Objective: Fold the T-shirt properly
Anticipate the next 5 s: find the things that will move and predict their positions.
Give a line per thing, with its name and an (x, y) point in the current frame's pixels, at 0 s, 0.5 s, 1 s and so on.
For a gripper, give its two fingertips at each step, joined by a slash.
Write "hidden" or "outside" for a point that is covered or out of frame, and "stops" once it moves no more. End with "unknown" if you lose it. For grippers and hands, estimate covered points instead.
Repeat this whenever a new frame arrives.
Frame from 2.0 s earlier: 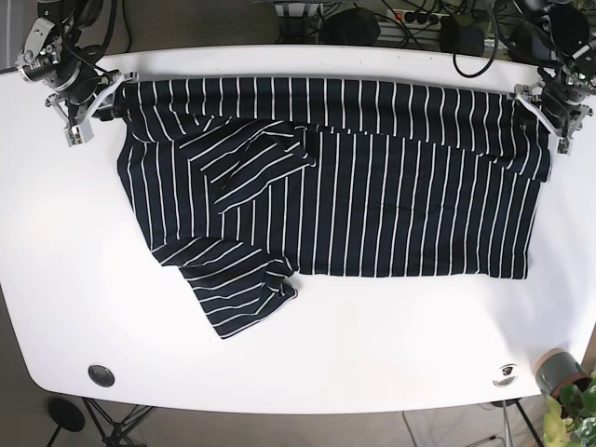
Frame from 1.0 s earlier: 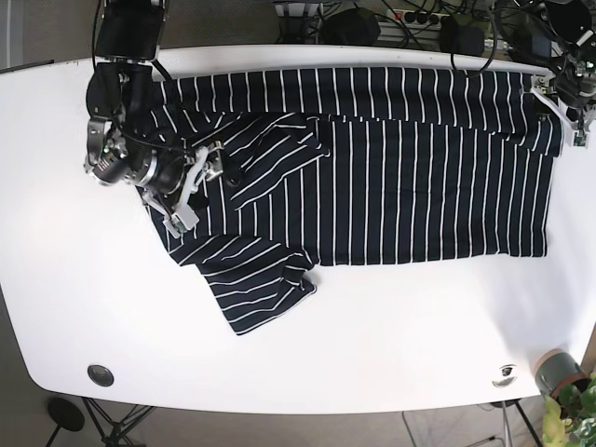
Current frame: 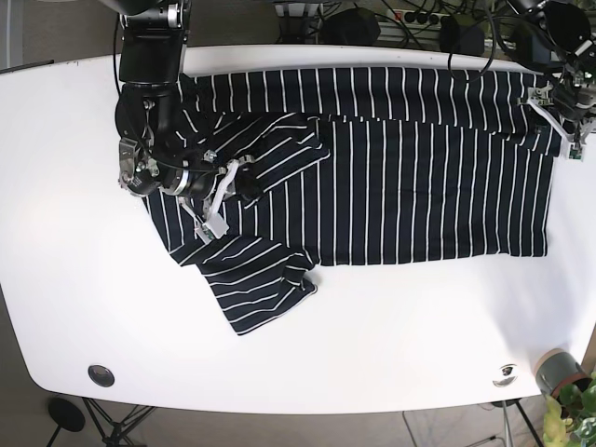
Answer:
robot's left gripper: (562, 128)/(534, 124) (562, 127)/(534, 124) (561, 127)/(534, 123) (555, 129)/(528, 125) (555, 129)/(528, 124) (555, 129)/(528, 124) (552, 140)/(524, 135) (552, 138)/(525, 133) (555, 148)/(528, 144) (569, 210)/(539, 207) (563, 236)/(529, 245)
robot's right gripper: (257, 193)/(255, 194) (255, 208)/(253, 209) (261, 228)/(260, 229) (265, 248)/(263, 249) (268, 254)/(264, 255) (251, 259)/(220, 270) (185, 287)/(151, 288) (198, 262)/(166, 263) (214, 260)/(192, 261) (205, 256)/(202, 256) (205, 256)/(203, 256)

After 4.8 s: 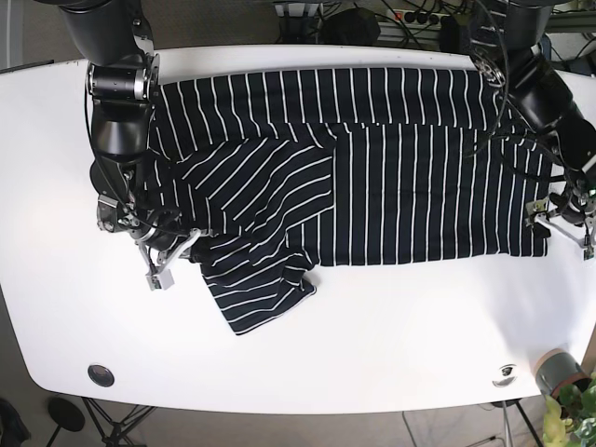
navy white-striped T-shirt: (341, 175) (341, 175) (341, 175) (341, 175) (339, 177) (340, 185) (341, 177) (336, 156) (336, 149) stops
robot's left gripper: (574, 229)/(539, 237) (556, 237)/(525, 249) (546, 242)/(515, 250) (519, 247)/(514, 248) (518, 246)/(517, 246) (541, 257)/(539, 257) (548, 225)/(546, 225) (543, 174)/(542, 174) (544, 152)/(543, 152) (557, 150)/(532, 146) (551, 170)/(525, 165)
robot's right gripper: (205, 256)/(202, 256) (205, 256)/(203, 256) (205, 256)/(202, 256) (205, 256)/(202, 256) (202, 271)/(200, 271) (174, 286)/(172, 287) (155, 258)/(153, 259) (163, 213)/(161, 214) (168, 180)/(165, 181) (170, 170)/(129, 178) (183, 203)/(145, 208)

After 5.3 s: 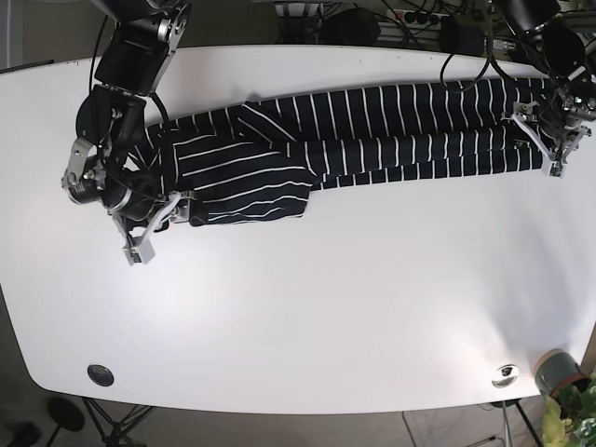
navy white-striped T-shirt: (335, 147) (338, 146) (338, 146) (337, 146) (337, 142) (338, 142) (341, 143) (341, 143) (341, 143) (337, 152) (326, 172)
robot's left gripper: (539, 151)/(514, 146) (536, 146)/(517, 143) (535, 146)/(517, 143) (536, 146)/(517, 143) (537, 147)/(518, 143) (541, 146)/(523, 143) (544, 154)/(526, 151) (555, 191)/(535, 187) (546, 138)/(526, 135) (528, 157)/(510, 153) (506, 191)/(489, 187)
robot's right gripper: (200, 220)/(165, 223) (230, 214)/(197, 213) (223, 214)/(208, 213) (212, 218)/(211, 218) (196, 185)/(194, 185) (168, 168)/(167, 168) (175, 174)/(144, 174) (249, 166)/(216, 180) (264, 142)/(230, 161) (246, 159)/(213, 172) (211, 194)/(178, 202)

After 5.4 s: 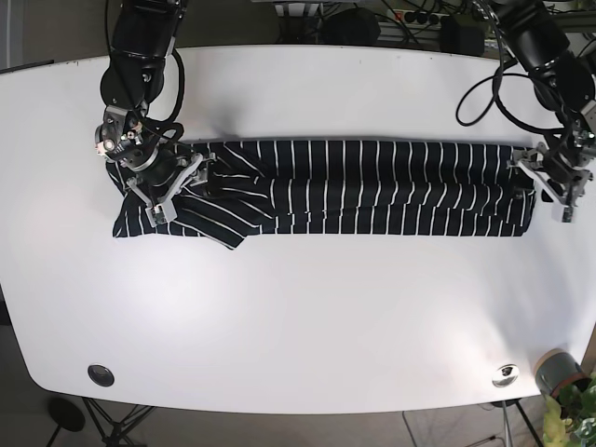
navy white-striped T-shirt: (318, 189) (318, 189) (318, 189) (318, 189) (318, 189) (318, 189) (298, 190) (277, 190) (272, 190) (267, 191) (266, 191)
robot's left gripper: (542, 198)/(513, 194) (554, 193)/(529, 197) (545, 189)/(519, 195) (539, 186)/(514, 194) (523, 193)/(504, 197) (512, 191)/(509, 191) (471, 220)/(468, 219) (381, 212)/(378, 210) (341, 208)/(337, 206) (337, 216)/(313, 202) (302, 234)/(274, 208)

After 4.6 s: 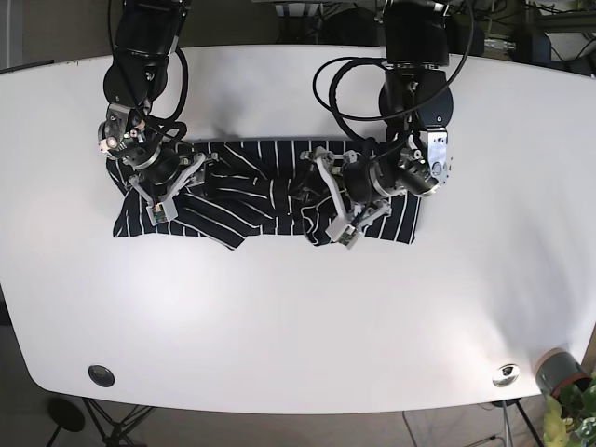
navy white-striped T-shirt: (266, 191) (267, 191) (268, 189) (268, 189) (270, 189) (271, 189) (273, 188) (270, 187) (262, 188) (249, 191) (237, 194)
robot's left gripper: (322, 214)/(296, 198) (327, 246)/(297, 222) (417, 233)/(397, 224) (410, 210)/(401, 207) (413, 206)/(405, 203) (421, 221)/(412, 216) (419, 199)/(411, 196) (415, 198)/(407, 196) (387, 198)/(379, 195) (325, 189)/(318, 185) (300, 183)/(292, 179)
robot's right gripper: (210, 193)/(185, 199) (211, 193)/(186, 199) (200, 206)/(174, 210) (127, 227)/(91, 217) (120, 205)/(94, 187) (160, 210)/(135, 195) (171, 206)/(149, 196) (160, 195)/(158, 193) (134, 210)/(131, 210) (152, 224)/(148, 225) (225, 232)/(222, 233)

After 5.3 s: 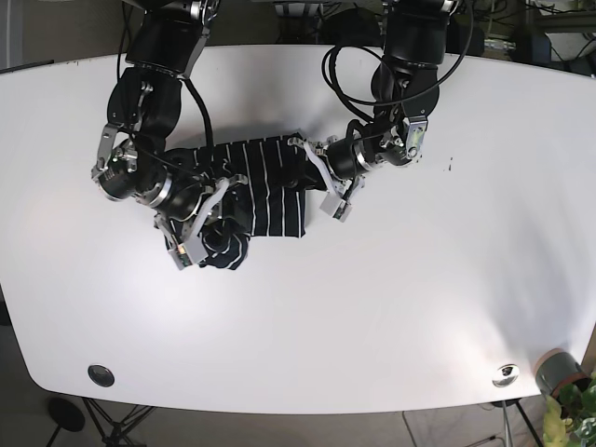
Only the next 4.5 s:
navy white-striped T-shirt: (230, 196) (229, 197) (230, 197) (230, 197) (231, 197) (231, 197) (231, 197) (232, 196) (233, 195) (239, 205)
robot's left gripper: (296, 182)/(289, 178) (296, 182)/(289, 178) (297, 183)/(289, 180) (311, 200)/(302, 195) (382, 193)/(373, 188) (374, 217)/(365, 211) (282, 209)/(274, 200) (246, 189)/(240, 180) (278, 174)/(272, 166) (290, 198)/(284, 191)
robot's right gripper: (249, 227)/(244, 229) (275, 209)/(249, 222) (278, 205)/(243, 223) (270, 194)/(234, 213) (312, 159)/(289, 173) (308, 166)/(290, 178) (212, 235)/(191, 243) (189, 246)/(181, 247) (191, 234)/(184, 235) (190, 228)/(182, 229)

